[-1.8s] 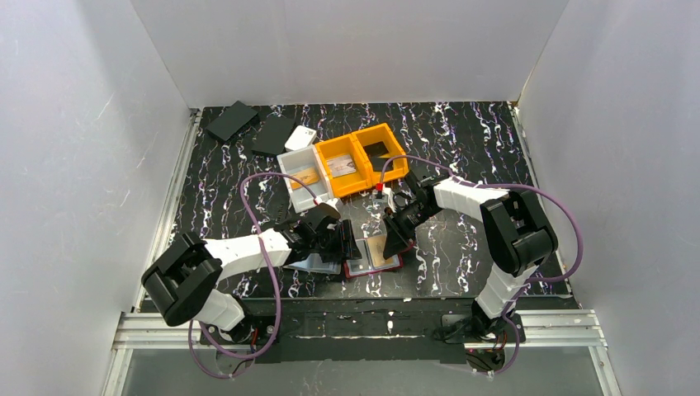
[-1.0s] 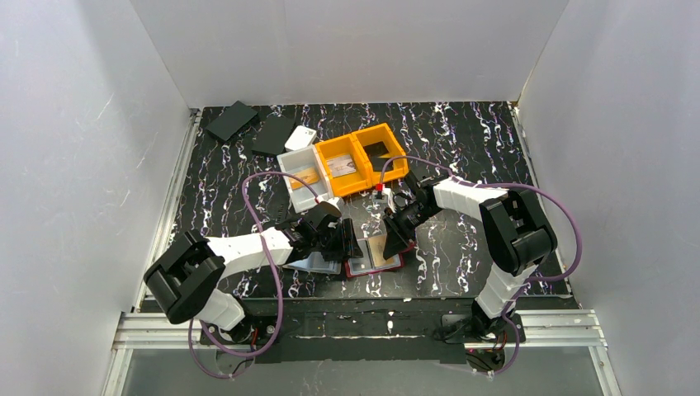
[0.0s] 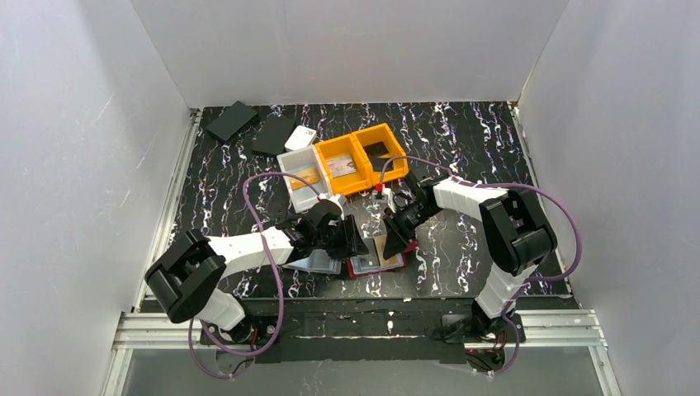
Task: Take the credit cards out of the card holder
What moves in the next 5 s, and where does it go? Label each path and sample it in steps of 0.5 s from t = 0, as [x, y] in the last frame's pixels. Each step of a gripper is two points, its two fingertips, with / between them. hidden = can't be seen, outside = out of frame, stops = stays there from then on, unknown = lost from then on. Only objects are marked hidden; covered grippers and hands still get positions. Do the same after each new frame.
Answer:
red card holder: [376, 254] [376, 254] [376, 254] [377, 245] [376, 239] [378, 235] [376, 235] [374, 234] [364, 233] [358, 238] [358, 243]
black credit card: [368, 253] [369, 253] [366, 253] [373, 244] [377, 238] [380, 236] [379, 235] [379, 235] [382, 233] [388, 228] [392, 225]
left gripper: [369, 253]/[358, 255] [370, 254]/[360, 256] [367, 255]/[361, 256] [373, 245]/[368, 248] [377, 238]/[372, 242] [379, 236]/[375, 240] [377, 236]/[373, 239] [374, 234]/[370, 237] [367, 231]/[364, 234] [359, 236]/[355, 240] [351, 236]/[342, 243]
right gripper: [384, 257]/[389, 257] [384, 257]/[389, 257] [383, 257]/[388, 257] [384, 247]/[388, 249] [387, 236]/[391, 239] [388, 232]/[392, 235] [387, 232]/[391, 235] [388, 232]/[391, 235] [392, 230]/[395, 233] [397, 227]/[400, 230] [399, 225]/[402, 229]

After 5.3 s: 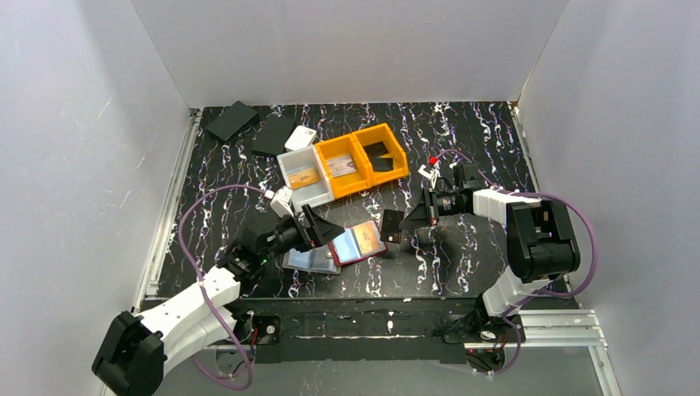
black credit card: [392, 225] [392, 225] [390, 227] [383, 231] [382, 241] [384, 254] [388, 246] [390, 238] [388, 236] [383, 203] [382, 163]
left gripper: [345, 230]/[331, 240] [373, 232]/[365, 238] [391, 235]/[387, 238] [381, 239]/[377, 242] [375, 245]/[370, 249] [377, 256]/[371, 261] [381, 257]/[375, 264] [388, 245]/[381, 252] [389, 238]/[382, 243] [381, 208]/[375, 212] [380, 171]/[374, 174]
right gripper: [399, 225]/[402, 229] [400, 225]/[403, 229] [400, 225]/[404, 228] [405, 222]/[408, 234] [405, 224]/[411, 248] [391, 234]/[399, 252] [392, 239]/[395, 244] [394, 233]/[397, 237] [394, 229]/[398, 235] [408, 218]/[423, 228] [424, 207]/[450, 221]

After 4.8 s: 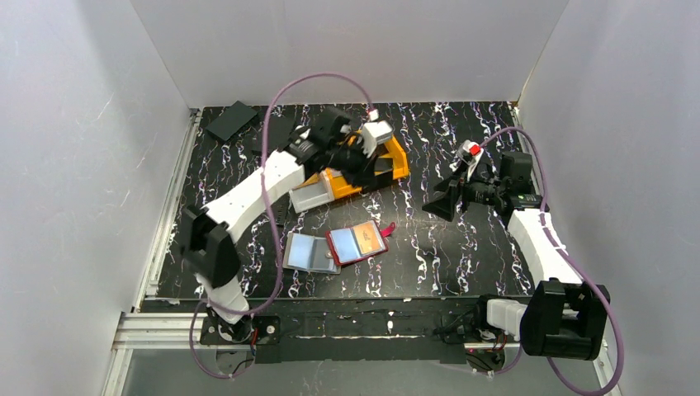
black credit card: [380, 167] [385, 158] [389, 145] [385, 151] [381, 155] [379, 158] [374, 155] [373, 159] [374, 165] stops
left gripper: [375, 178]/[369, 182] [387, 163]/[380, 165] [386, 148]/[380, 151] [381, 153]/[374, 156] [378, 155]/[371, 158] [376, 155]/[368, 158] [378, 154]/[367, 157] [368, 161]/[352, 168] [352, 175]/[330, 188] [329, 227]/[303, 245] [342, 250]/[317, 262]
right gripper: [423, 207]/[450, 220] [424, 208]/[451, 222] [424, 208]/[451, 221] [423, 208]/[451, 222] [423, 208]/[451, 222] [423, 209]/[451, 222] [423, 209]/[451, 222] [426, 210]/[453, 224] [429, 212]/[455, 227] [435, 213]/[462, 229] [434, 219]/[460, 233]

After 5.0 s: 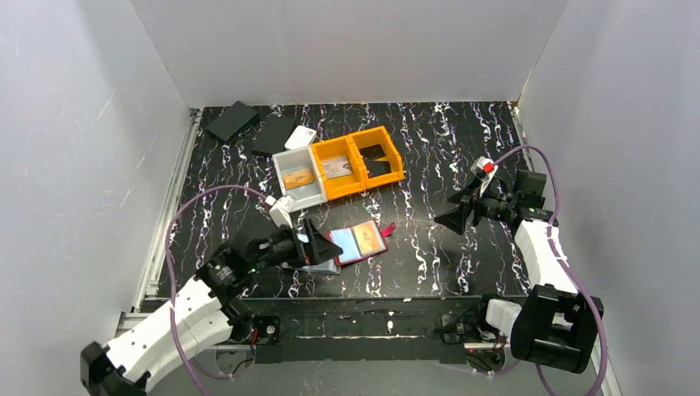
left gripper: [342, 251]/[317, 263] [361, 254]/[342, 263] [369, 254]/[353, 260] [372, 254]/[357, 256] [346, 259]/[332, 265] [341, 260]/[329, 266] [343, 261]/[330, 266] [343, 261]/[330, 265] [352, 255]/[338, 260] [362, 250]/[347, 254] [365, 250]/[348, 253]
right gripper: [434, 219]/[460, 233] [434, 221]/[460, 235] [425, 223]/[449, 235] [411, 226]/[433, 234] [377, 224]/[390, 241] [375, 222]/[388, 240] [372, 223]/[384, 242] [370, 224]/[379, 244] [370, 220]/[378, 241] [369, 216]/[375, 236] [366, 216]/[371, 238]

